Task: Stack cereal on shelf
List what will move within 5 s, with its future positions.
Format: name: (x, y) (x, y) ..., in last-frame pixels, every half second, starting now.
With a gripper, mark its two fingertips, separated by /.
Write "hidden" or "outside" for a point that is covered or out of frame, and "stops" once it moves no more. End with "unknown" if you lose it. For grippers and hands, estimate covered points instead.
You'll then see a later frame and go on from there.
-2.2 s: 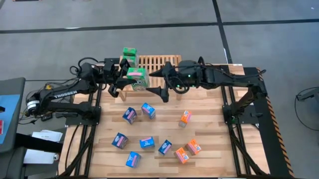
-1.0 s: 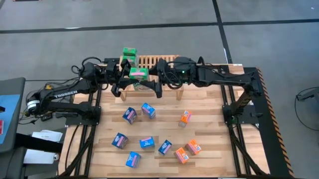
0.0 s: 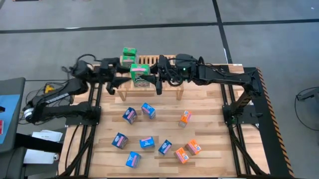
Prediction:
green cereal box: (141, 76) (129, 76) (129, 73) (129, 72) stops
robot's left gripper: (131, 68)/(130, 76) (118, 64)/(118, 71) (114, 64)/(116, 72) (113, 71)/(116, 77) stops
robot's right gripper: (140, 77)/(141, 72) (129, 77)/(129, 71) (129, 74)/(129, 69) (129, 73)/(129, 68) (130, 72)/(130, 67) (129, 71)/(129, 66) (129, 73)/(129, 67) (128, 74)/(128, 69) (129, 71)/(130, 66) stops

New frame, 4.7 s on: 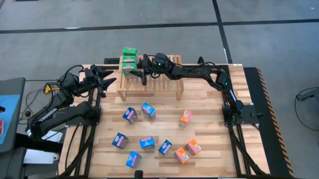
robot's left gripper: (113, 71)/(116, 78) (113, 71)/(116, 78) (113, 71)/(116, 77) (116, 77)/(116, 83) (119, 79)/(119, 84) (121, 78)/(122, 83) (122, 77)/(123, 82) (121, 76)/(123, 81) (121, 76)/(123, 80) (121, 76)/(123, 80) (123, 75)/(125, 78)
robot's right gripper: (130, 72)/(131, 67) (130, 74)/(131, 67) (137, 75)/(138, 69) (165, 84)/(167, 77) (189, 118)/(187, 109) (193, 122)/(189, 113) (192, 119)/(187, 111) (189, 118)/(184, 110) (187, 118)/(184, 109) (191, 112)/(189, 103) (195, 114)/(192, 105)

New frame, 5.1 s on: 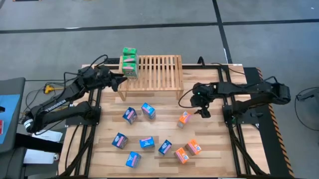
orange cereal box: (184, 119) (184, 119) (184, 119) (184, 119) (183, 119) (181, 119) (181, 119) (181, 119) (181, 119) (180, 117) (177, 110)
robot's left gripper: (124, 75)/(127, 77) (126, 71)/(129, 74) (127, 91)/(126, 93) (126, 100)/(124, 103) (128, 102)/(127, 106) (129, 102)/(128, 106) (129, 100)/(128, 105) (130, 97)/(130, 105) (134, 99)/(134, 107) stops
robot's right gripper: (194, 113)/(191, 105) (193, 106)/(192, 98) (193, 100)/(193, 90) (190, 119)/(186, 109) (191, 123)/(185, 111) (186, 118)/(180, 106) (185, 122)/(181, 109) (185, 124)/(181, 112) (184, 123)/(181, 114) (183, 121)/(181, 114) (181, 118)/(180, 112)

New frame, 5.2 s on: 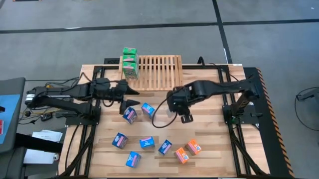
orange cereal box: (175, 106) (167, 97) (162, 95) (161, 95) (159, 94) (159, 93) (157, 86) (150, 82) (143, 78) (139, 78) (138, 79)
robot's left gripper: (140, 94)/(140, 103) (152, 91)/(151, 101) (159, 89)/(159, 99) (159, 92)/(158, 102) (159, 92)/(158, 101) (158, 93)/(158, 100) (155, 85)/(155, 92) (141, 76)/(139, 82) (141, 77)/(139, 83) (141, 78)/(140, 85) (140, 79)/(138, 86)
robot's right gripper: (178, 111)/(176, 105) (171, 100)/(171, 93) (167, 100)/(167, 94) (166, 99)/(166, 92) (164, 98)/(164, 91) (164, 98)/(164, 91) (170, 91)/(172, 79) (178, 87)/(180, 75) (161, 84)/(162, 72) (148, 86)/(150, 72) (144, 88)/(144, 74)

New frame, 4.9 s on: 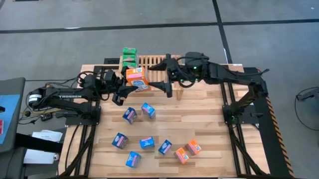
orange cereal box: (138, 80) (139, 79) (140, 79) (146, 70) (148, 63) (146, 57) (145, 52) (146, 50) (147, 49) (146, 50) (146, 54)
robot's left gripper: (140, 79)/(137, 86) (140, 79)/(138, 86) (142, 79)/(140, 86) (140, 76)/(139, 83) (123, 64)/(123, 72) (122, 62)/(123, 69) (119, 55)/(122, 62) (117, 52)/(120, 58) stops
robot's right gripper: (147, 85)/(147, 71) (144, 86)/(144, 74) (144, 83)/(144, 74) (145, 80)/(145, 74) (159, 56)/(159, 50) (155, 50)/(154, 45) (147, 54)/(147, 49) (146, 57)/(146, 52) (146, 57)/(146, 52) (148, 54)/(148, 49) (147, 58)/(147, 54)

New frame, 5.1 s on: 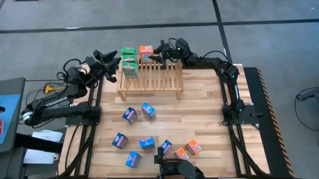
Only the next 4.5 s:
robot's right gripper: (149, 57)/(148, 52) (148, 58)/(148, 53) (146, 60)/(146, 56) (146, 60)/(146, 56) (145, 61)/(145, 57) (145, 60)/(145, 55) (146, 60)/(146, 54) (146, 59)/(147, 52) (150, 60)/(151, 52) (182, 66)/(185, 58)

